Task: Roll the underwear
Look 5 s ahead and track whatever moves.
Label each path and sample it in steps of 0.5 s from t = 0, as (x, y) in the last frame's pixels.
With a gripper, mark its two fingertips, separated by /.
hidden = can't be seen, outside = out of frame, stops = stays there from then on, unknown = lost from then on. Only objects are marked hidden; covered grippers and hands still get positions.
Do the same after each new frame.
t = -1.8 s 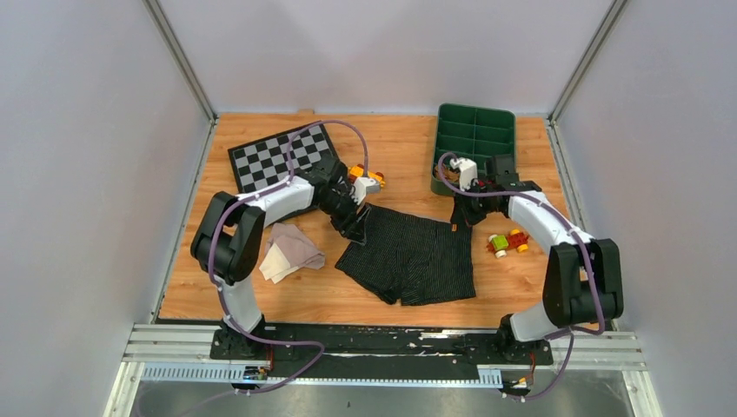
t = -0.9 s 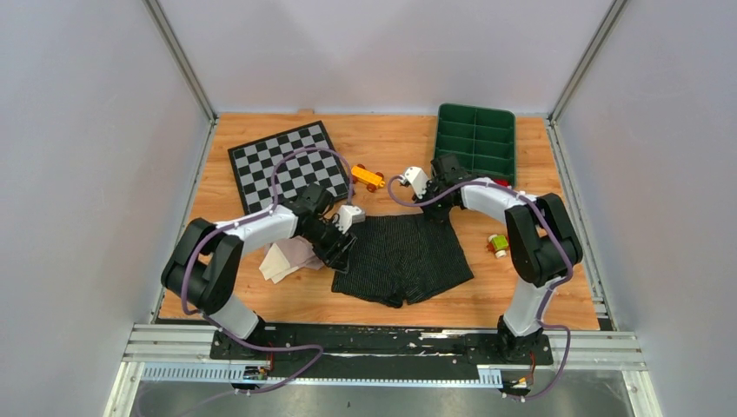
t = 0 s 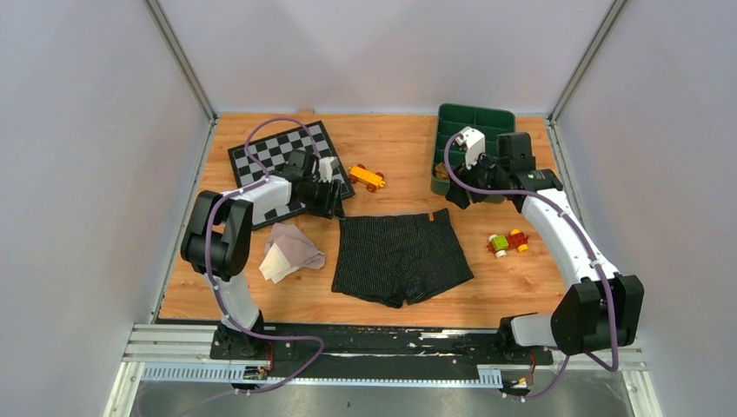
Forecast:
black striped underwear: (401, 257) (401, 257) (401, 257) (401, 257) (401, 256) (401, 256) (401, 256) (401, 256) (401, 256) (394, 256) (386, 255)
robot's right gripper: (447, 197)/(462, 184) (446, 204)/(458, 194) (440, 209)/(444, 206) (444, 215)/(447, 213) (439, 197)/(444, 194) (429, 197)/(434, 192) (361, 249)/(361, 245) (336, 286)/(333, 280) (336, 294)/(332, 285) (329, 285)/(329, 283) (308, 274)/(308, 273)

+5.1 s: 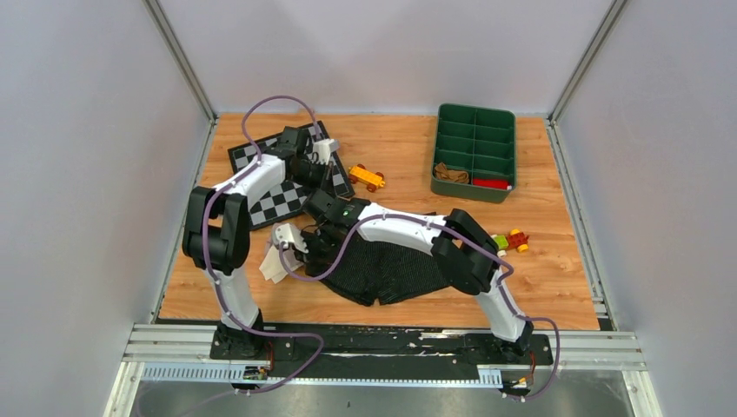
black striped underwear: (383, 255) (390, 247) (402, 251) (404, 252) (406, 250) (407, 250) (412, 252) (417, 254) (420, 255) (424, 256) (427, 255)
robot's left gripper: (338, 202)/(338, 202) (371, 191)/(371, 191) (397, 191)/(397, 191) (395, 201)/(395, 201) (403, 195)/(403, 195) (413, 202)/(413, 202) (427, 206)/(427, 206) (428, 213)/(428, 213) (422, 210)/(422, 210) (444, 213)/(444, 213) (439, 214)/(439, 214)
robot's right gripper: (308, 271)/(307, 271) (342, 241)/(342, 240) (379, 248)/(379, 247) (396, 246)/(396, 245) (417, 261)/(417, 261) (428, 274)/(428, 273) (435, 279)/(435, 278) (441, 283)/(441, 282) (437, 274)/(437, 274) (450, 283)/(450, 282) (450, 277)/(450, 277)

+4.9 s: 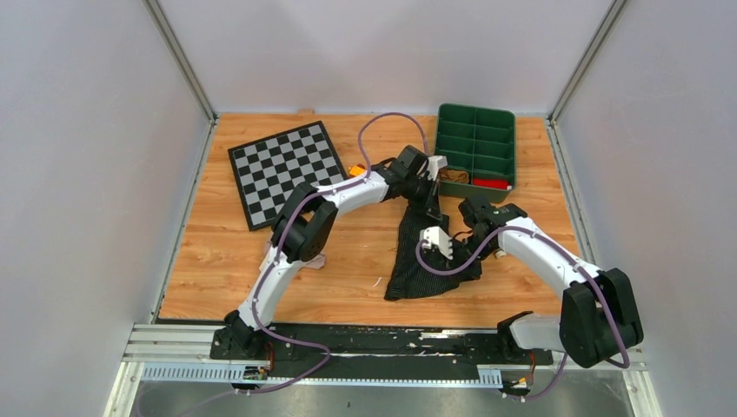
robot's left gripper: (441, 217)/(441, 217) (423, 198)/(423, 198) (429, 209)/(429, 209) (437, 218)/(437, 218) (440, 218)/(444, 219) (389, 186)/(410, 192) (390, 208)/(408, 213) (389, 210)/(407, 216) (388, 210)/(406, 215) (384, 207)/(403, 213) (383, 206)/(402, 213)
robot's right gripper: (452, 283)/(452, 282) (440, 268)/(440, 268) (438, 278)/(438, 278) (442, 286)/(442, 285) (449, 290)/(450, 282) (456, 236)/(466, 227) (449, 220)/(462, 220) (444, 216)/(455, 217) (442, 214)/(443, 214) (431, 211)/(432, 211) (436, 211)/(437, 211)

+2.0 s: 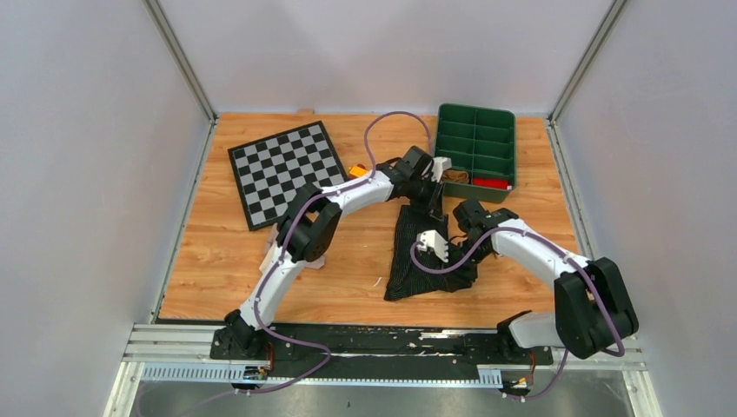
black striped underwear: (426, 255) (425, 254) (424, 253) (422, 252) (421, 251) (420, 250) (418, 250) (417, 249) stops
robot's left gripper: (441, 218)/(443, 219) (390, 186)/(411, 192) (390, 207)/(408, 213) (389, 210)/(407, 216) (388, 210)/(406, 215) (385, 207)/(404, 213) (383, 206)/(402, 213) (381, 204)/(401, 211) (395, 185)/(405, 202) (406, 201)/(408, 215) (406, 207)/(407, 212)
robot's right gripper: (449, 290)/(449, 283) (456, 237)/(466, 228) (449, 220)/(462, 220) (444, 216)/(455, 217) (442, 214)/(443, 214) (431, 211)/(432, 211) (436, 211)/(437, 212) stops

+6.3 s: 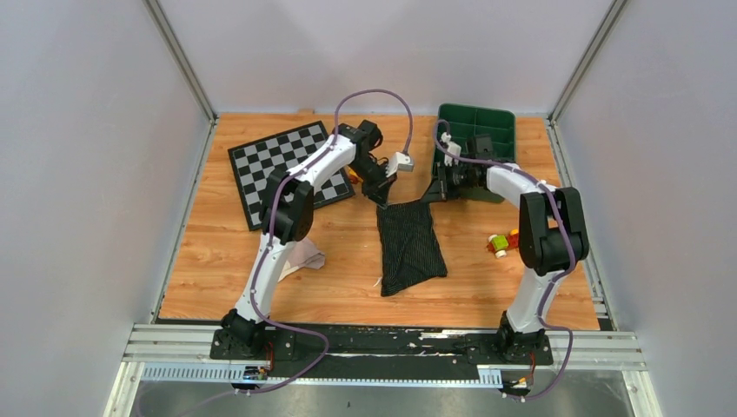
black striped underwear: (410, 244) (405, 245) (400, 246) (395, 246) (390, 247) (384, 248) (379, 249) (374, 249) (369, 250) (364, 251) (359, 252)
robot's left gripper: (386, 207)/(386, 207) (379, 196)/(379, 199) (372, 175)/(380, 184) (364, 216)/(376, 222) (373, 231)/(375, 233) (340, 221)/(340, 221) (348, 201)/(361, 210) (398, 230)/(405, 242) (398, 242)/(401, 255) (348, 247)/(343, 265) (334, 218)/(342, 235)
robot's right gripper: (422, 200)/(423, 200) (415, 205)/(416, 205) (413, 193)/(419, 192) (409, 188)/(414, 186) (404, 194)/(409, 191) (427, 200)/(432, 197) (421, 208)/(426, 204) (428, 195)/(434, 193) (445, 191)/(451, 190) (443, 199)/(449, 197) (395, 203)/(399, 199)

